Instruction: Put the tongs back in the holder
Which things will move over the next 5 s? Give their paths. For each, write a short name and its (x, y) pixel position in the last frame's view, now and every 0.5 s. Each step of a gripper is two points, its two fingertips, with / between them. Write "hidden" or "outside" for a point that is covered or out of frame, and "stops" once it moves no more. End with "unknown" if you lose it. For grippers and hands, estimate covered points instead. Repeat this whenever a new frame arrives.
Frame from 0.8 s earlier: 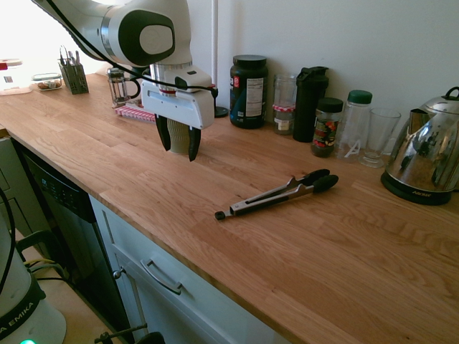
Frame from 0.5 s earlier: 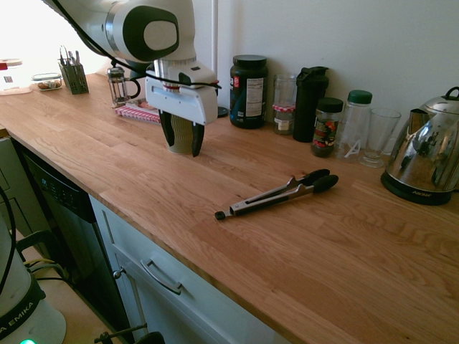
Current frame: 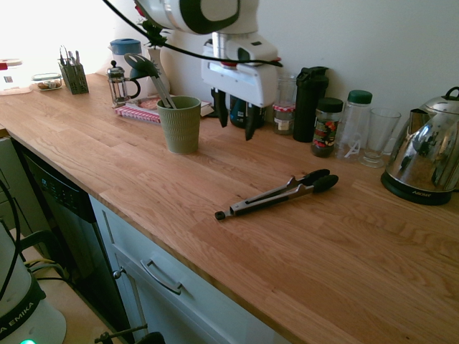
black and silver tongs: (283, 193) (283, 193) (283, 193) (282, 192) (278, 190) (275, 189) (275, 151) (233, 57) (204, 35) (201, 37) (206, 43)
gripper: (254, 139)/(231, 126) (288, 170)/(264, 154) (294, 184)/(270, 167) (293, 188)/(270, 170) (289, 185)/(276, 176) (283, 183)/(279, 180) (281, 141)/(281, 141) (243, 45)/(243, 45) (209, 16)/(209, 16) (204, 26)/(204, 26) (207, 33)/(207, 33)

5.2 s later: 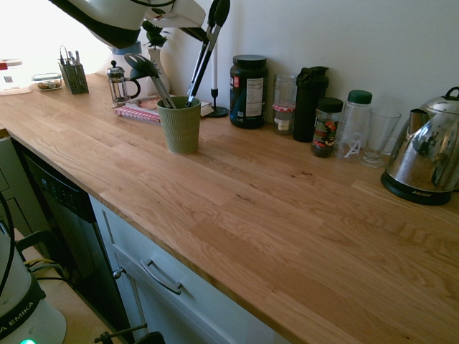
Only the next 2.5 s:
black and silver tongs: (207, 46) (205, 57) (204, 67) (199, 81) (198, 82) (200, 86)
gripper: (207, 39)/(207, 39) (208, 53)/(208, 53) (206, 64)/(206, 64) (199, 73)/(199, 73) (195, 77)/(194, 77) (191, 66)/(184, 63)

